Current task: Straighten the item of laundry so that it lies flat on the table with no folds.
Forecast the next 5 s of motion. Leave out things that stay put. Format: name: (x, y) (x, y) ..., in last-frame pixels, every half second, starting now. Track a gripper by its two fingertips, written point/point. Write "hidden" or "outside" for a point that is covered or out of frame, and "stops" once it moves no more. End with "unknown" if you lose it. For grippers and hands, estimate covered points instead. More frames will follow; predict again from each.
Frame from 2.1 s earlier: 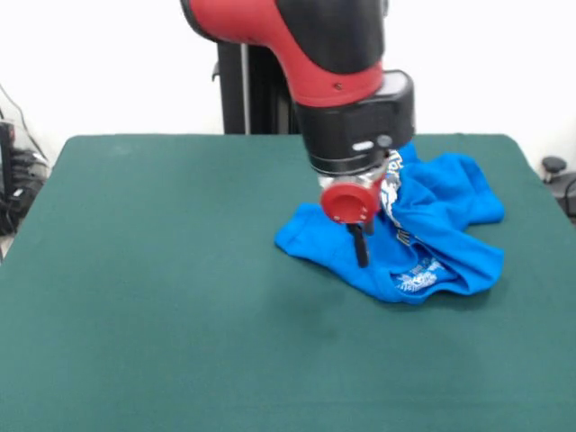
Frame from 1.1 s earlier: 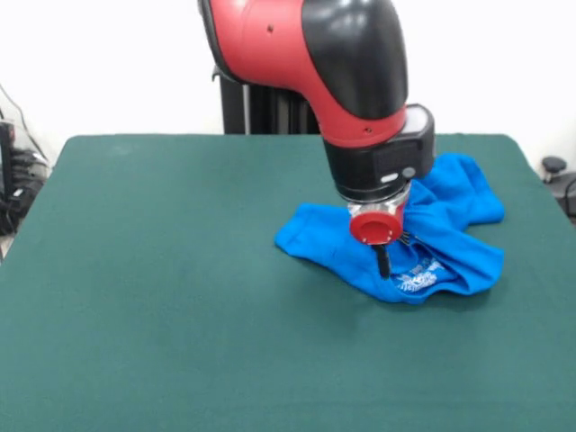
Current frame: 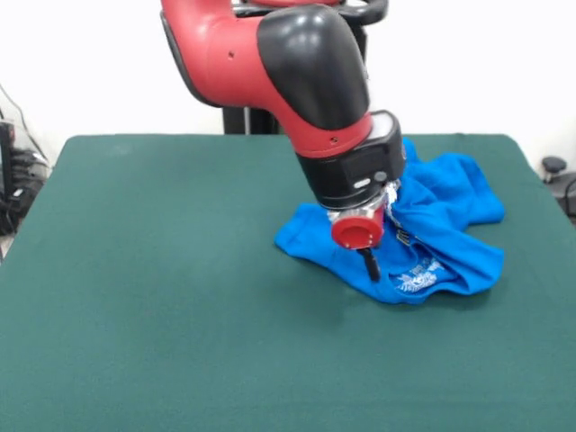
blue printed t-shirt: (407, 228) (407, 228) (407, 229) (409, 234) (391, 240) (315, 241) (273, 222) (276, 197) (311, 157) (395, 134) (476, 107)
gripper: (373, 276)/(374, 252) (396, 275)/(394, 252) (400, 288)/(396, 264) (399, 285)/(398, 279) (370, 278)/(370, 278) (252, 249)/(252, 249) (202, 202)/(202, 202) (216, 159)/(216, 159) (308, 86)/(308, 86) (417, 50)/(417, 50) (489, 4)/(489, 4)

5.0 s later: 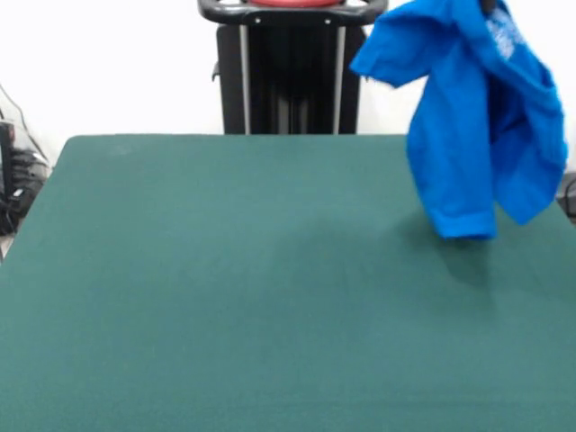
blue printed t-shirt: (476, 107) (470, 73) (434, 43) (356, 59) (322, 94) (342, 112) (357, 133) (351, 164) (333, 169) (279, 189) (192, 204)
gripper: (489, 4)/(489, 4) outside outside outside outside (354, 25)/(354, 25) (355, 61)/(355, 61) (292, 148)/(292, 148) (269, 158)/(269, 158) (220, 162)/(220, 162) (131, 148)/(131, 148)

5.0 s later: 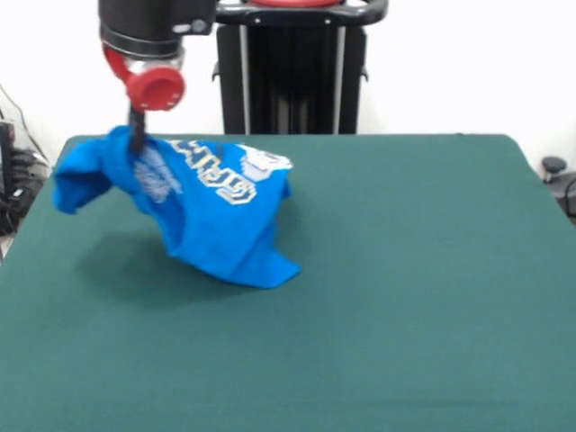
blue printed t-shirt: (192, 204) (149, 218) (112, 234) (98, 245) (98, 246) stops
gripper: (131, 148)/(131, 148) (83, 154)/(83, 154) outside outside (6, 237)/(3, 216) (56, 211)/(48, 189) (69, 208)/(63, 185) (94, 214)/(91, 192) (145, 217)/(141, 196) (199, 223)/(190, 201) (204, 231)/(197, 210)

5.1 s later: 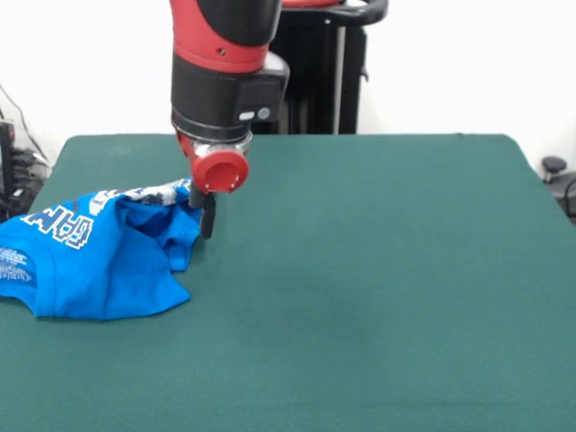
gripper: (201, 235)/(194, 213) (197, 241)/(191, 219) (202, 229)/(197, 207) (215, 227)/(210, 205) (208, 240)/(203, 218) (208, 239)/(203, 218) (199, 236)/(196, 215) (198, 236)/(196, 215) (192, 234)/(190, 212) (168, 206)/(168, 206) (156, 204)/(156, 204)

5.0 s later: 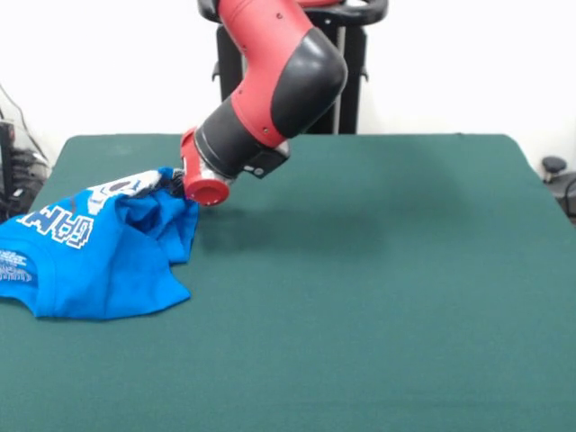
blue printed t-shirt: (98, 247) (97, 245) (97, 244) (97, 246) (98, 247) (106, 248) (110, 250) (117, 250) (131, 218) (129, 186) (123, 176)
gripper: (158, 205)/(158, 205) (141, 196)/(141, 196) (136, 204)/(136, 204) (144, 216)/(144, 216) (192, 224)/(192, 224) (239, 212)/(239, 212) (247, 214)/(247, 214) (268, 196)/(268, 196) (246, 120)/(246, 120) (188, 64)/(188, 64) (169, 64)/(169, 64)

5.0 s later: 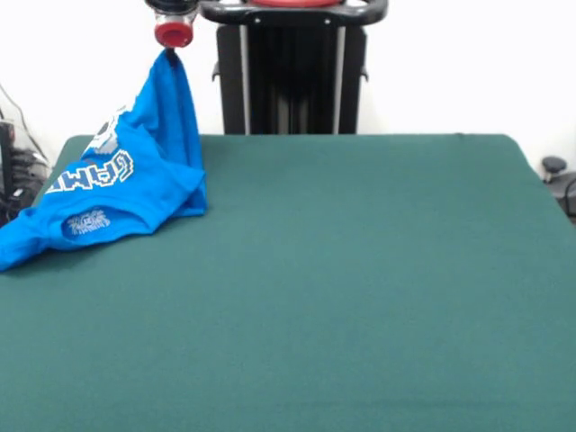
blue printed t-shirt: (122, 175) (125, 177) (129, 182) (118, 189) (118, 189) (118, 189) (118, 190) (118, 190) (116, 190) (109, 190) (108, 192)
gripper: (170, 65)/(170, 65) (205, 82)/(205, 82) (238, 102)/(235, 96) (235, 99)/(229, 83) (223, 102)/(218, 85) (197, 144)/(193, 128) (200, 185)/(195, 170) (200, 203)/(192, 185) (191, 204)/(183, 186) (157, 200)/(152, 183) (149, 205)/(145, 189)

